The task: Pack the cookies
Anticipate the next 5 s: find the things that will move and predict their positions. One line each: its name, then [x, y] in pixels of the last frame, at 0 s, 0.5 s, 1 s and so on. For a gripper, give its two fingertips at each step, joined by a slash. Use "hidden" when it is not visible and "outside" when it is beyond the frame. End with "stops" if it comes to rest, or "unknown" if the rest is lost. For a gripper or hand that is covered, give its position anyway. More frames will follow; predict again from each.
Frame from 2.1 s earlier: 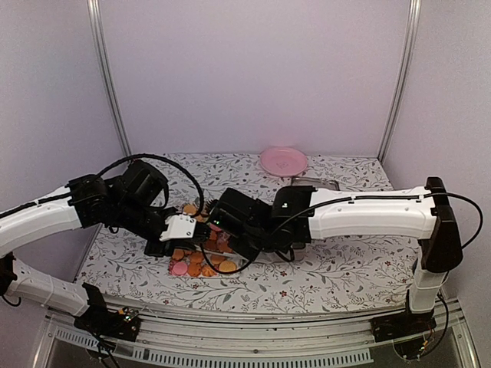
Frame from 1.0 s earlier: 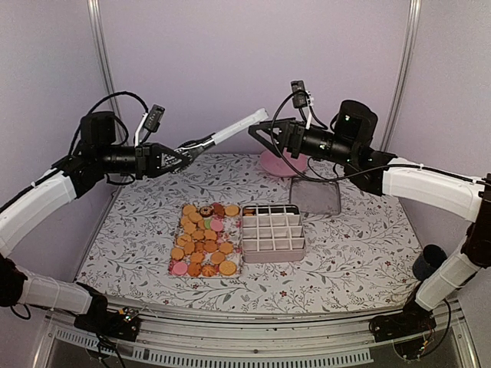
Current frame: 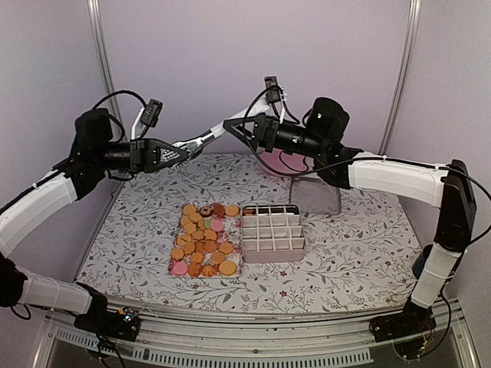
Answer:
white-handled tongs: [222, 128] [222, 127] [222, 126] [220, 128] [219, 133] [218, 142] [221, 156] [226, 171] [229, 193] [236, 212] [234, 216]
robot's left gripper: [186, 153]/[186, 153] [184, 152]/[184, 152] [184, 153]/[184, 153] [183, 153]/[183, 153] [184, 160]/[184, 160] [184, 161]/[184, 161] [182, 157]/[183, 161] [143, 156]/[152, 159] [127, 192]/[140, 196] stops
robot's right gripper: [224, 125]/[230, 122] [223, 120]/[225, 121] [232, 119]/[229, 122] [225, 122]/[224, 123] [223, 126]/[223, 127] [223, 128]/[223, 129] [222, 147]/[224, 147] [223, 167]/[230, 164] [222, 187]/[230, 181] [228, 208]/[237, 201] [224, 215]/[233, 208]

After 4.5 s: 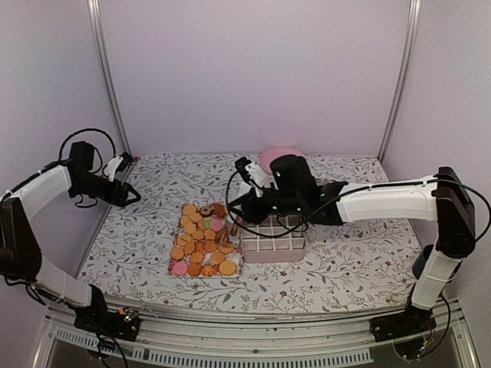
white-handled tongs: [236, 212] [234, 216] [233, 220] [233, 216] [233, 209] [233, 211] [231, 213] [229, 211] [230, 206] [250, 181] [270, 161]
round orange cookie: [226, 248] [226, 248] [226, 248] [227, 247] [229, 245] [229, 245] [229, 245] [226, 244] [225, 242] [239, 218] [259, 195]
robot's right gripper: [228, 208]/[237, 201] [224, 215]/[233, 208] [223, 216]/[230, 210] [224, 204]/[231, 199] [226, 201]/[232, 196] [225, 207]/[233, 200] [222, 210]/[230, 203] [221, 207]/[228, 203] [224, 196]/[230, 192] [241, 178]/[247, 175] [267, 151]/[273, 148]

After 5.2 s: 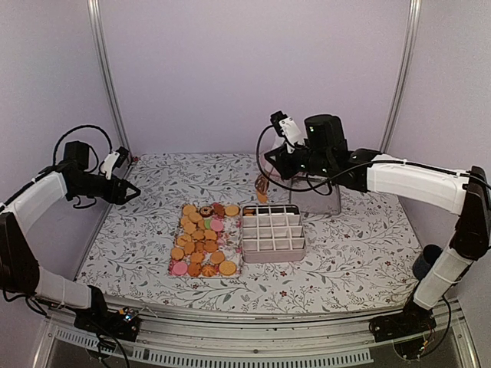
white-handled tongs: [272, 164] [271, 174] [262, 182] [247, 188] [234, 204] [223, 224] [219, 228] [217, 227] [218, 222] stops
round orange cookie: [262, 197] [263, 206] [264, 211] [263, 211] hidden hidden hidden hidden hidden hidden hidden
robot's right gripper: [266, 156]/[272, 153] [265, 169]/[270, 166] [262, 171]/[271, 166] [246, 177]/[254, 172] [216, 211]/[223, 205] [213, 222]/[221, 214] [211, 223]/[218, 217] [210, 222]/[216, 216] [209, 216]/[215, 211] [211, 215]/[216, 211] [215, 203]/[220, 199]

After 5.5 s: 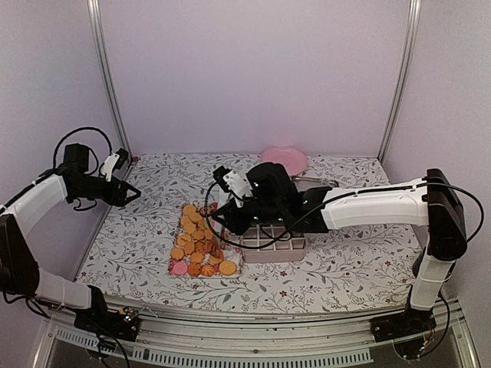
white-handled tongs: [220, 224] [220, 228] [218, 228] [218, 227] [219, 227] [224, 224] [231, 208] [268, 160] [285, 174] [286, 179] [285, 180]
round orange cookie: [215, 258] [215, 258] [214, 259] [212, 261] [209, 264] [211, 261] [222, 240] [255, 190] [275, 202] [278, 208] [276, 210]
robot's right gripper: [213, 216]/[220, 210] [212, 221]/[222, 213] [211, 221]/[219, 215] [211, 222]/[217, 217] [214, 222]/[219, 219] [218, 218]/[223, 214] [225, 201]/[231, 197] [267, 148]/[273, 145] [280, 165]/[286, 162] [280, 173]/[286, 169] [278, 174]/[285, 170]

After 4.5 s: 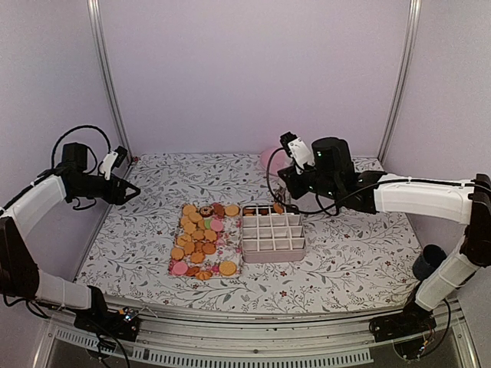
white-handled tongs: [286, 179] [285, 180] [277, 183] [234, 220] [205, 245] [201, 247] [198, 247] [202, 240] [208, 228] [212, 223] [214, 224]
orange swirl cookie: [203, 274] [203, 274] [203, 274] [203, 274] [202, 273] [200, 271] [199, 269] [203, 265] [208, 259] [211, 258] [212, 258]
robot's right gripper: [280, 172]/[286, 169] [278, 174]/[285, 170] [273, 170]/[280, 166] [205, 218]/[212, 210] [195, 246]/[202, 236] [191, 249]/[198, 238] [190, 246]/[196, 238] [194, 239]/[200, 232] [201, 223]/[207, 217] [204, 217]/[209, 212] [207, 213]/[216, 206]

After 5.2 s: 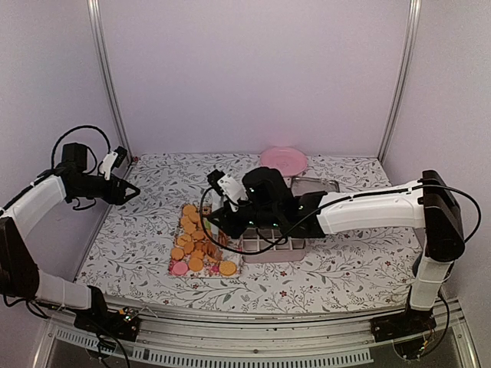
white-handled tongs: [215, 225] [213, 228] [215, 230] [234, 219] [268, 196] [300, 175] [299, 178] [292, 182] [260, 189] [229, 196] [213, 212]
orange swirl cookie: [213, 258] [213, 259] [214, 259] [232, 246] [264, 223] [295, 200] [294, 206] [292, 211] [292, 211] [292, 212] hidden
robot's left gripper: [127, 186]/[139, 192] [127, 186]/[139, 192] [127, 186]/[139, 192] [127, 186]/[138, 192] [128, 189]/[140, 195] [129, 192]/[141, 198] [129, 191]/[141, 196] [129, 191]/[141, 197] [125, 186]/[138, 191] [115, 187]/[131, 193] [102, 184]/[122, 191]
robot's right gripper: [208, 218]/[217, 210] [206, 221]/[215, 213] [208, 220]/[212, 217] [215, 208]/[219, 205] [285, 148]/[290, 147] [299, 164]/[304, 162] [296, 171]/[301, 168] [293, 172]/[301, 168] [273, 165]/[281, 161] [223, 187]/[230, 181] [205, 206]/[212, 200]

